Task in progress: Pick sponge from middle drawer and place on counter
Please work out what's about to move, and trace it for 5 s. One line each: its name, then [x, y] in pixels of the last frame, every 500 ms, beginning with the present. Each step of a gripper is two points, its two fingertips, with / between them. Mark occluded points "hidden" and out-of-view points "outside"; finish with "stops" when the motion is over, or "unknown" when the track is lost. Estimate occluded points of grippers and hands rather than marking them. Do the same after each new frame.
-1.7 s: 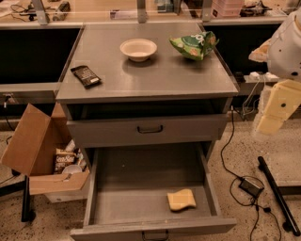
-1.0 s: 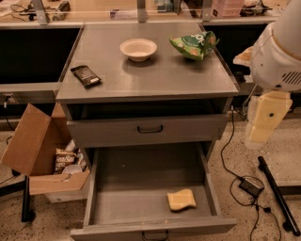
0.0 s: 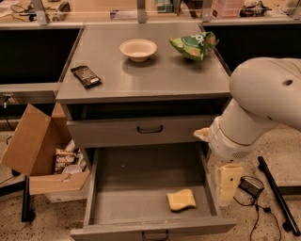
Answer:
robot gripper: [194, 134]/[223, 204] [192, 140]/[219, 207] [190, 147]/[215, 209] [187, 156]/[209, 211] [185, 161]/[203, 210] [183, 163]/[198, 210] [182, 165]/[195, 210] [179, 167]/[192, 210] [176, 170]/[189, 212] [174, 175]/[186, 210] [175, 181]/[183, 205]

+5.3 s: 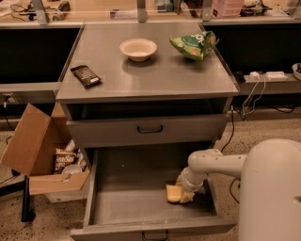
yellow sponge: [180, 193] [186, 187] [192, 180] [196, 175] [195, 170] [195, 160] [196, 153] [187, 133] [175, 105] [167, 78] [167, 68]
robot gripper: [176, 184]/[182, 203] [182, 178]/[188, 197] [188, 171]/[194, 191] [192, 165]/[198, 185] [191, 161]/[198, 182] [191, 148]/[199, 173] [190, 140]/[199, 167] [183, 120]/[191, 148] [172, 91]/[179, 121] [165, 65]/[170, 95] [166, 55]/[169, 83]

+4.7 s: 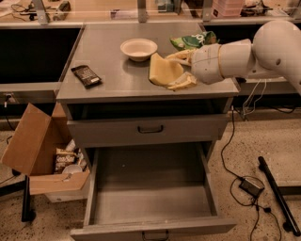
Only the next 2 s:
yellow sponge: [166, 72] [167, 66] stops
robot gripper: [165, 58]/[169, 88] [166, 53]/[169, 80] stops

